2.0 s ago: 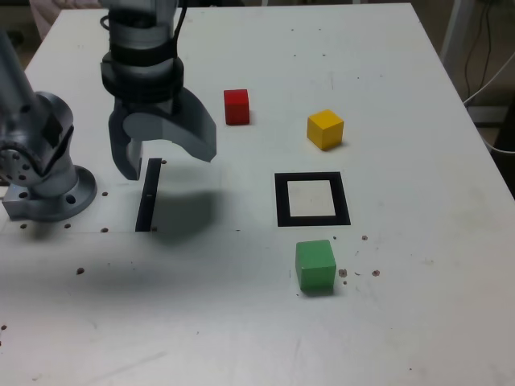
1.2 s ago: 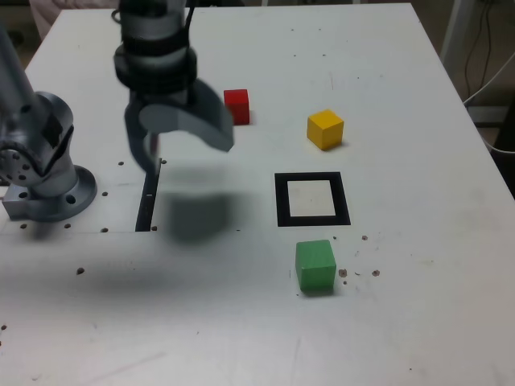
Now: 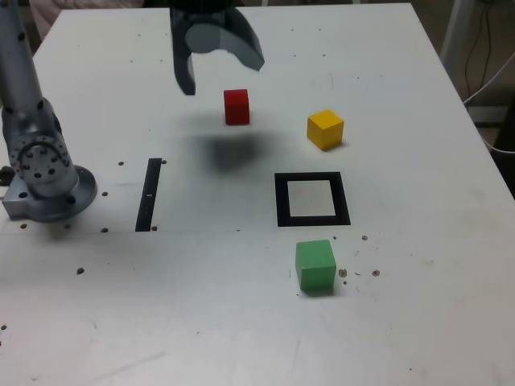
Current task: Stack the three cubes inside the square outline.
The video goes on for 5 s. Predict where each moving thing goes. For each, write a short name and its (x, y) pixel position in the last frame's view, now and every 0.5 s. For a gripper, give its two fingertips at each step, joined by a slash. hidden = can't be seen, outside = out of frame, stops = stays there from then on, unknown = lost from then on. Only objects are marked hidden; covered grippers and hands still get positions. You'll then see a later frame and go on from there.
red cube: (237, 107) (237, 107) (237, 107) (237, 107) (237, 107) (236, 107) (236, 106) (245, 104) (251, 107) (268, 121) (293, 150)
gripper: (257, 85)/(193, 85) (264, 89)/(205, 83) (263, 99)/(208, 93) (258, 112)/(209, 105) (252, 124)/(211, 118) (249, 121)/(214, 116) (243, 114)/(224, 112) (252, 116)/(234, 115) (262, 116)/(241, 115) (280, 131)/(258, 128) (303, 160)/(281, 157)

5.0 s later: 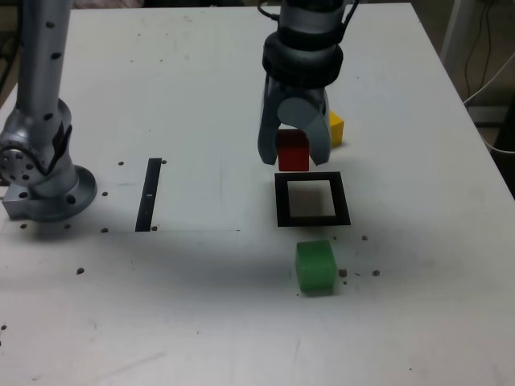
red cube: (293, 150) (301, 166) (307, 179) (307, 182) (308, 186) stops
gripper: (303, 160)/(281, 157) (306, 173)/(285, 169) (320, 189)/(296, 184) (324, 191)/(295, 185) (331, 199)/(296, 191) (347, 193)/(283, 180) (347, 182)/(279, 169) (326, 143)/(260, 132) (351, 131)/(287, 125) (357, 130)/(299, 124) (356, 138)/(304, 131)

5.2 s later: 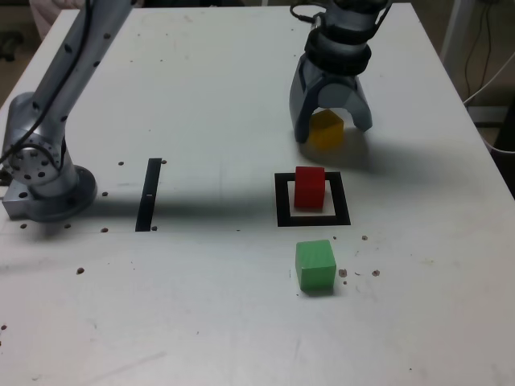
yellow cube: (325, 129) (327, 130) (327, 130) (326, 130) (324, 129) (322, 122) (310, 127) (303, 142) (305, 153) (306, 161) (307, 164)
gripper: (356, 141)/(305, 134) (354, 142)/(308, 136) (351, 141)/(308, 135) (339, 141)/(307, 137) (327, 137)/(308, 135) (330, 127)/(311, 124) (321, 131)/(300, 127) (312, 149)/(289, 146) (312, 168)/(290, 164) (312, 172)/(290, 168) (321, 177)/(290, 171)

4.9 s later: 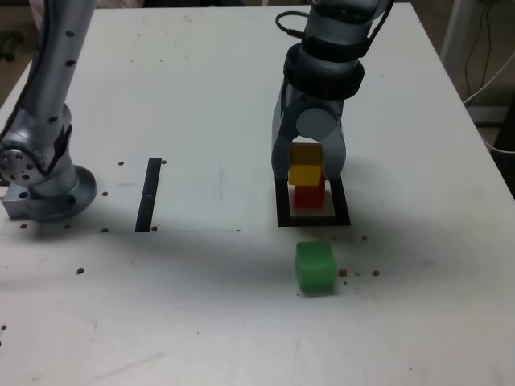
green cube: (315, 265) (315, 265) (315, 265) (315, 265) (315, 265) (315, 265) (315, 265) (315, 265) (320, 267) (326, 267) (337, 266)
gripper: (319, 176)/(290, 171) (349, 180)/(292, 169) (360, 176)/(290, 163) (340, 155)/(265, 145) (359, 171)/(276, 167) (350, 203)/(267, 195) (356, 228)/(274, 218) (358, 259)/(282, 249) (369, 282)/(298, 270) (360, 282)/(300, 272) (340, 272)/(319, 270)

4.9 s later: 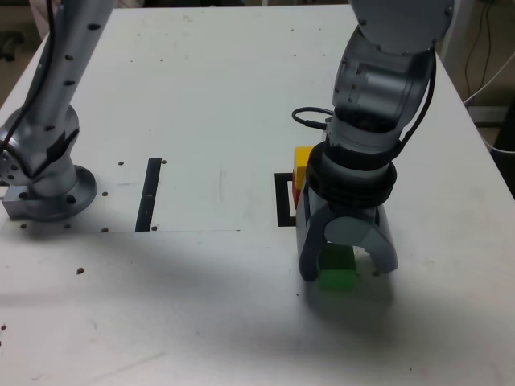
green cube: (336, 266) (341, 263) (337, 261) (325, 231) (314, 182) (310, 142) (310, 130) (311, 138) (306, 139) stops
gripper: (355, 274)/(318, 270) (331, 257)/(331, 257) (320, 249)/(320, 249) (315, 227)/(315, 227) (300, 169)/(300, 169) (307, 121)/(307, 121) (296, 119)/(296, 119) (307, 130)/(298, 130) (334, 133)/(288, 130) (345, 135)/(290, 131) (361, 131)/(286, 127)

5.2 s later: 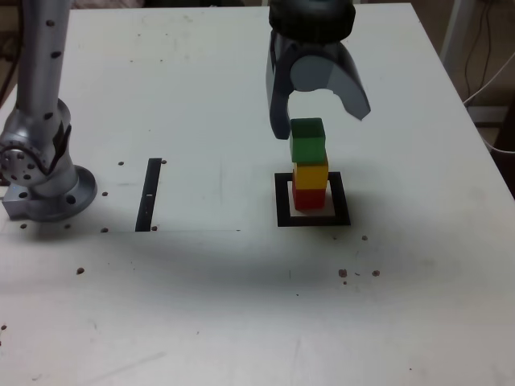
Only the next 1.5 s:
gripper: (361, 131)/(286, 127) (349, 107)/(270, 110) (320, 93)/(239, 101) (245, 140)/(166, 140)

